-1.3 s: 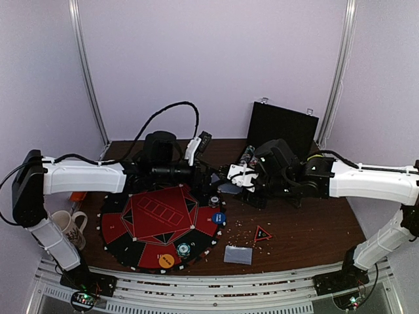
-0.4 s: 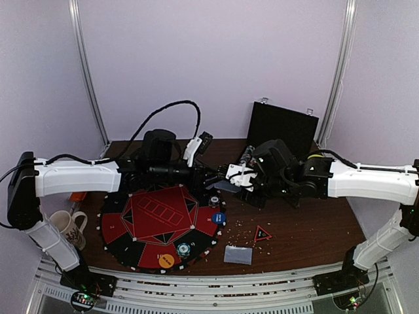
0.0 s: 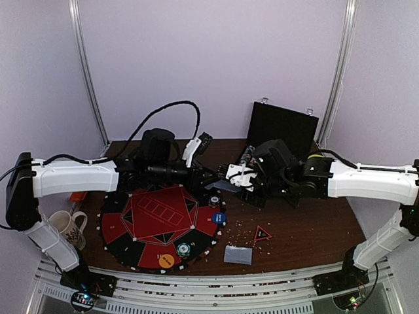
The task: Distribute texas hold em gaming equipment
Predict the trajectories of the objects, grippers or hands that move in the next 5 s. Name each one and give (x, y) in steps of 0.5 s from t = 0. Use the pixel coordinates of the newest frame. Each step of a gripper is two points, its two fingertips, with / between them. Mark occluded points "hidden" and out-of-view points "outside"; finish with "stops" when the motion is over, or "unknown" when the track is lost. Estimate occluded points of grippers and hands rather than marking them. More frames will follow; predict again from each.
blue-backed card deck: (229, 186) (229, 186) (229, 186) (229, 186) (229, 186) (230, 185) (233, 182) (239, 176) (244, 175) (247, 176) (247, 177)
blue-backed playing card: (227, 185) (226, 184) (225, 183) (225, 183) (225, 183) (223, 178) (216, 174) (198, 175) (216, 228) (226, 249) (230, 256)
three of diamonds card: hidden hidden hidden hidden hidden hidden (233, 181) (239, 175) (243, 174) (246, 175) (247, 176)
left gripper: (221, 177)/(220, 179) (219, 176)/(219, 178) (218, 175)/(217, 178) (216, 175)/(216, 177) (218, 176)/(217, 178) (214, 172)/(213, 175) (205, 169)/(205, 172) (185, 170)/(185, 173) (205, 222)/(204, 224) (219, 242)/(217, 245) (221, 246)/(217, 252)
right gripper: (230, 184)/(231, 191) (230, 184)/(232, 191) (231, 184)/(232, 191) (231, 184)/(232, 190) (231, 184)/(232, 190) (232, 183)/(234, 189) (234, 180)/(235, 187) (240, 173)/(241, 180) (245, 172)/(247, 179) (248, 173)/(249, 180) (249, 174)/(250, 181)

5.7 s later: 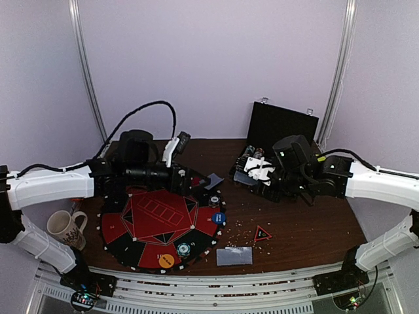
blue-backed card deck: (245, 179) (235, 180) (230, 182) (230, 180) (230, 180) (232, 183) (234, 184) (234, 183) (237, 180) (243, 175) (245, 175)
three of diamonds card: (245, 178) (234, 179) (229, 181) (221, 187) (185, 220) (185, 220) (185, 220) (186, 220) hidden (211, 183) hidden
black ace card: hidden hidden hidden hidden (229, 180) (232, 182) (233, 183) (234, 183) (237, 179) (243, 174) (244, 174)
left gripper: (211, 179)/(209, 184) (226, 165)/(224, 170) (226, 168)/(225, 175) (217, 166)/(216, 169) (204, 175)/(201, 179) (189, 205)/(182, 210) (186, 217)/(180, 224) (186, 207)/(182, 210) (191, 181)/(187, 183) (208, 189)/(205, 192) (210, 191)/(207, 194)
right gripper: (247, 176)/(248, 183) (237, 177)/(238, 184) (232, 178)/(234, 185) (232, 178)/(234, 184) (232, 178)/(233, 185) (234, 181)/(236, 187) (236, 182)/(237, 188) (236, 181)/(238, 188) (239, 178)/(241, 185) (245, 173)/(247, 179) (247, 173)/(248, 180)

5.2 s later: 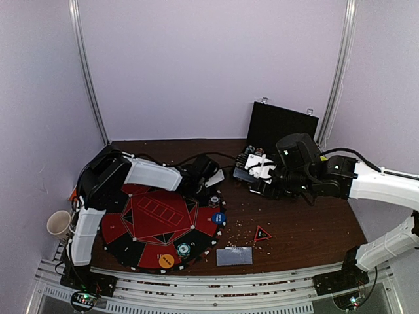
blue-backed card deck: (245, 175) (245, 176) (246, 176) (246, 175) (246, 175) (246, 176) (223, 186) (203, 191) (197, 192) stops
black ace card: (245, 175) (245, 175) (245, 175) (245, 175) (245, 175) (245, 175) (222, 185) (202, 191) (196, 192) stops
left gripper: (210, 192)/(207, 196) (210, 193)/(204, 197) (203, 189)/(194, 195) (195, 194)/(183, 199) (198, 192)/(188, 198) (200, 186)/(193, 192) (198, 177)/(195, 182) (198, 174)/(196, 183) (198, 176)/(195, 186) (196, 178)/(193, 188) (191, 179)/(190, 186)
right gripper: (247, 173)/(249, 180) (247, 174)/(249, 180) (247, 174)/(249, 181) (248, 173)/(249, 180) (248, 173)/(249, 180) (248, 174)/(249, 181) (225, 184)/(226, 190) (205, 189)/(206, 195) (199, 190)/(200, 196) stops

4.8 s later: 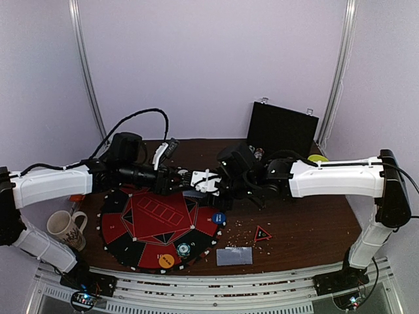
blue-backed card deck: (195, 193) (195, 192) (195, 192) (196, 193) (202, 190) (212, 186) (218, 185) (221, 184) (225, 183) (227, 181) (224, 179)
black ace card: (194, 192) (194, 192) (194, 192) (193, 192) (188, 188) (183, 182) hidden hidden hidden hidden hidden
face playing card: hidden hidden hidden hidden hidden (212, 185) (217, 184) (220, 184) (224, 183) (226, 180) (224, 178)
left gripper: (194, 179)/(192, 188) (189, 179)/(187, 185) (188, 179)/(186, 184) (186, 181)/(185, 185) (181, 179)/(180, 182) (158, 183)/(156, 186) (126, 198)/(123, 201) (134, 205)/(132, 207) (135, 213)/(131, 215) (138, 210)/(130, 212) (163, 194)/(158, 197)
right gripper: (196, 190)/(198, 197) (196, 190)/(198, 197) (196, 190)/(198, 197) (198, 191)/(199, 197) (204, 188)/(205, 195) (214, 184)/(215, 191) (219, 183)/(220, 189) (222, 182)/(223, 188) (226, 181)/(228, 187) (229, 179)/(230, 185) (226, 177)/(228, 183)

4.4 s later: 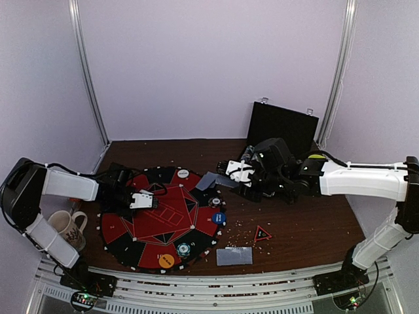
blue-backed card deck: (227, 181) (225, 179) (222, 178) (219, 176) (217, 179) (215, 180) (214, 180) (214, 180) (214, 180) (218, 179) (225, 177)
face playing card: (227, 181) (224, 179) (222, 177) (219, 176) (216, 178) (214, 180) (214, 179) (213, 179) (212, 178) (203, 168) (165, 183)
left gripper: (134, 213)/(126, 215) (159, 197)/(153, 200) (185, 181)/(180, 185) (208, 166)/(205, 172) (212, 167)/(210, 174) (215, 170)/(213, 176) (212, 170)/(210, 174) (209, 170)/(207, 173) (206, 168)/(204, 172) (194, 160)/(193, 163) (156, 185)/(154, 188)
right gripper: (229, 179)/(230, 186) (227, 177)/(228, 184) (224, 175)/(225, 182) (221, 174)/(223, 180) (219, 176)/(220, 183) (217, 178)/(218, 184) (216, 178)/(218, 184) (216, 178)/(217, 184) (216, 178)/(217, 184) (220, 177)/(221, 183) (226, 174)/(228, 181)

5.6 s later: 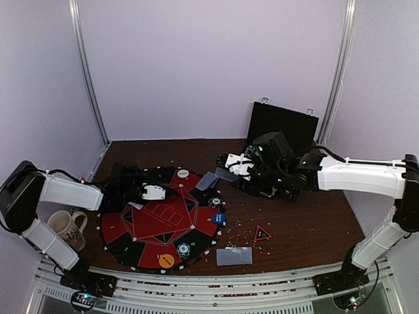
left gripper: (148, 198)/(145, 200) (147, 202)/(144, 204) (146, 218)/(142, 220) (146, 218)/(139, 219) (147, 218)/(136, 216) (153, 196)/(143, 199) (168, 210)/(161, 215) (164, 210)/(157, 215) (161, 212)/(154, 217) (185, 193)/(179, 199) (215, 167)/(211, 177)

